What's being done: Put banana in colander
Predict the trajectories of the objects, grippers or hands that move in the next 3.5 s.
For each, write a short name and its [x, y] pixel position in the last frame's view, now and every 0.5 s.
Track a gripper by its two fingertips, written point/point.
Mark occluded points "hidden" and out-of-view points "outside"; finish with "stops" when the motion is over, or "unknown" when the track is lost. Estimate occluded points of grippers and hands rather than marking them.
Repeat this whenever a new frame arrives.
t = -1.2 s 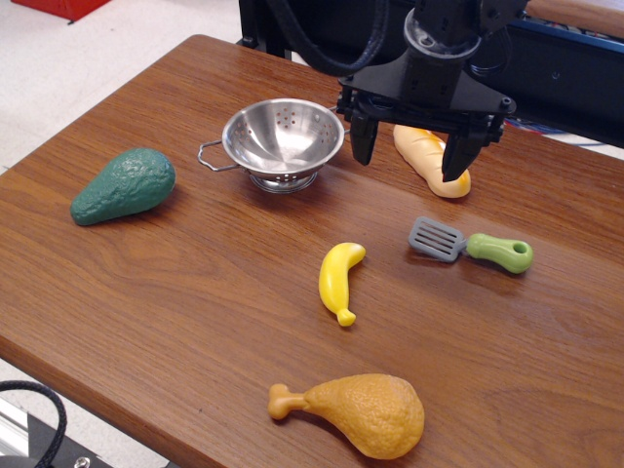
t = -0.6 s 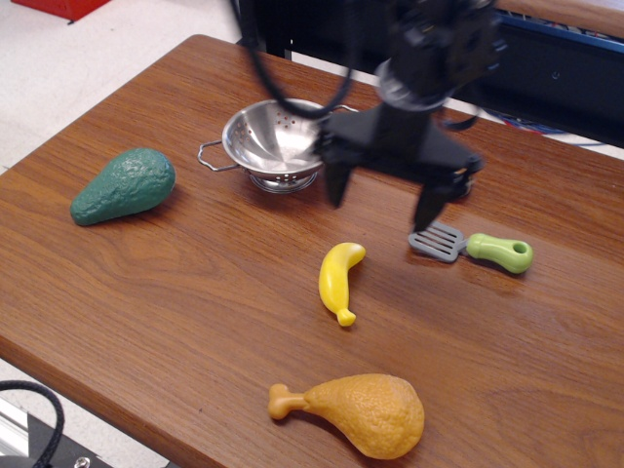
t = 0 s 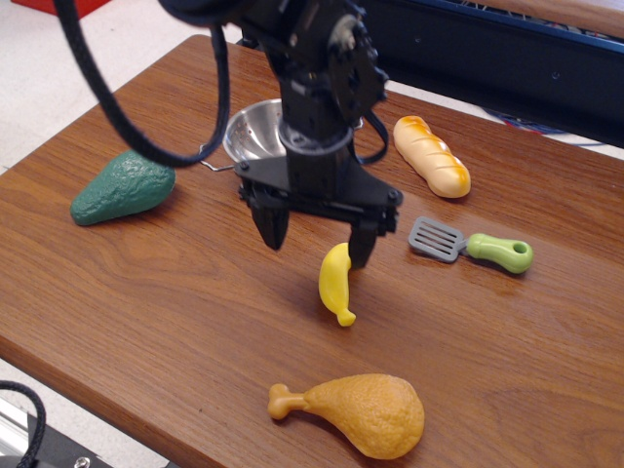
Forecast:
yellow toy banana: [337, 281] [339, 281] [348, 279] [365, 252] [373, 179] [333, 129] [274, 122] [269, 154]
black robot gripper: [274, 249]/[357, 268] [286, 269]/[365, 283] [315, 277]/[370, 285] [338, 253]/[384, 258] [346, 185]/[390, 185] [307, 134]/[352, 130] [251, 118]/[297, 114] [253, 140]/[327, 135]

